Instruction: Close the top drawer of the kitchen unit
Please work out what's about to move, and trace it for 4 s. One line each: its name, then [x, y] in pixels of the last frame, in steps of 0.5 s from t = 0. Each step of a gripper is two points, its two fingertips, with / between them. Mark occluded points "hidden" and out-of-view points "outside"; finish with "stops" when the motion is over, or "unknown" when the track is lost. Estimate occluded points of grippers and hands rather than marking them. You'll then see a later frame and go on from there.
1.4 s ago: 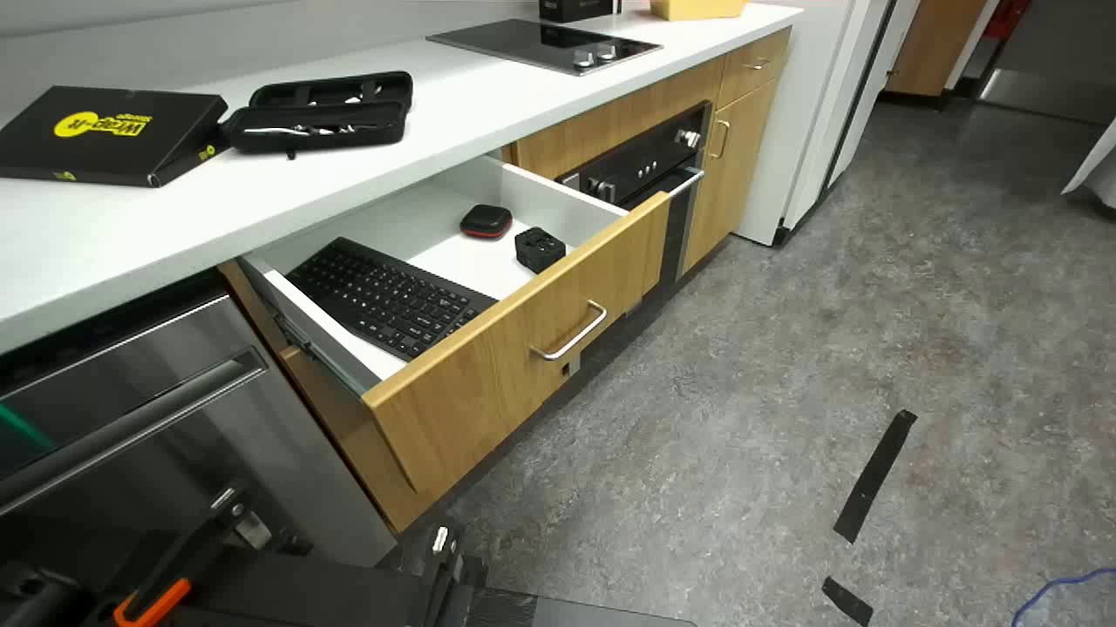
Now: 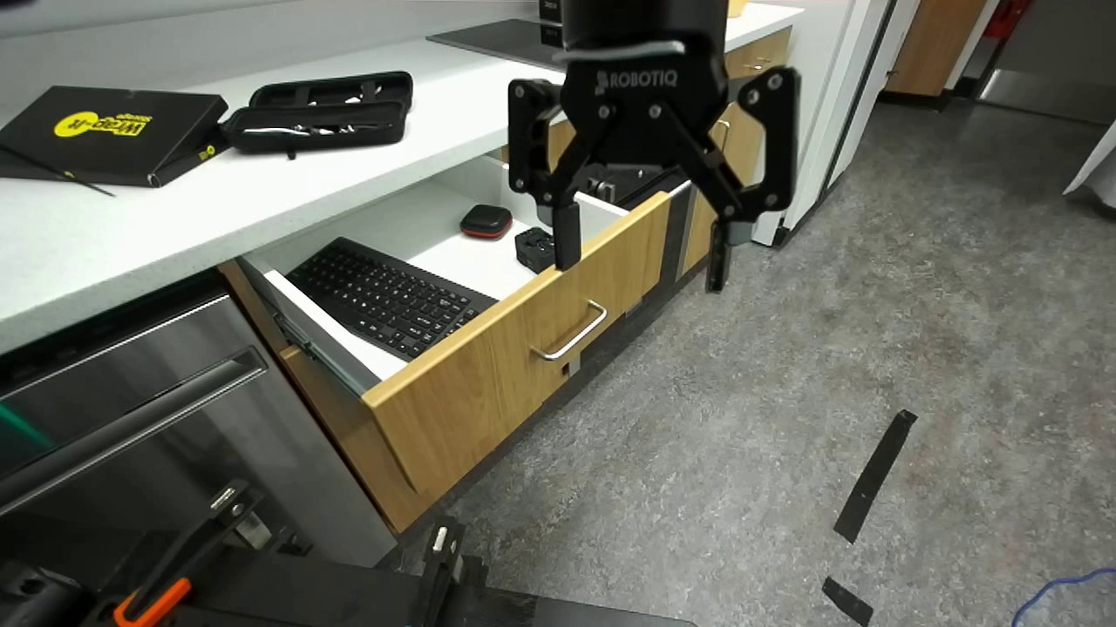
wooden drawer with metal handle: [481, 310] [481, 310] [478, 308] [463, 301] [417, 274] [386, 256] [380, 253] [371, 247] [359, 240]
black keyboard: [385, 300] [385, 300] [381, 297] [366, 289] [321, 260] hidden hidden hidden hidden
small black and red case: [486, 221] [486, 221] [484, 220] [474, 217] [440, 198] hidden hidden hidden hidden
black cube adapter: [539, 249] [539, 249] [536, 248] [527, 243] [485, 221] hidden hidden hidden hidden
black two-finger gripper: [567, 266]/[715, 289] [569, 296]/[688, 322] [583, 329]/[662, 355] [578, 335]/[639, 358] [519, 299]/[569, 317] [482, 278]/[531, 294] [496, 289]/[540, 305] [494, 283]/[533, 301] [474, 263]/[511, 282]

